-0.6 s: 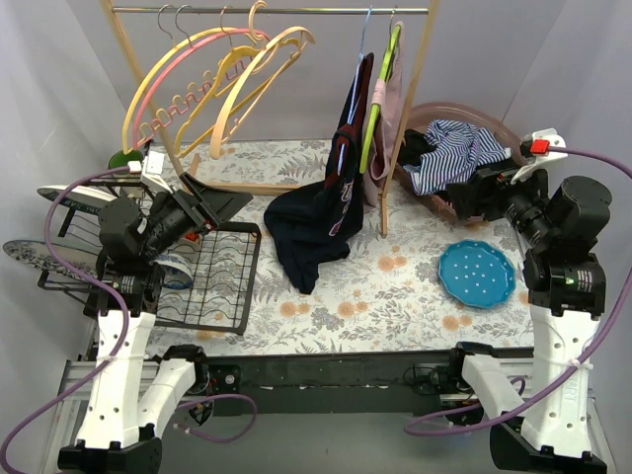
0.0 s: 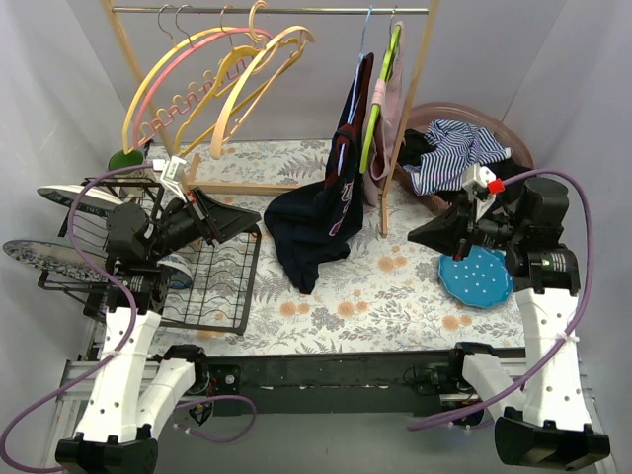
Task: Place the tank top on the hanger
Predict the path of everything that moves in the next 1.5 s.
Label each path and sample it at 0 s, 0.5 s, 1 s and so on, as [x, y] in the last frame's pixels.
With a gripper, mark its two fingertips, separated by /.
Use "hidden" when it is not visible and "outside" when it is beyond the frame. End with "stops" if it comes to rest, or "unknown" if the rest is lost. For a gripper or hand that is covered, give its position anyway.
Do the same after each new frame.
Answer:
left gripper: [260, 217]/[259, 214] [227, 207]/[226, 204] [247, 205]/[245, 202] [257, 209]/[256, 205]
right gripper: [408, 238]/[409, 234] [477, 183]/[481, 179] [459, 185]/[463, 181] [427, 196]/[430, 192]

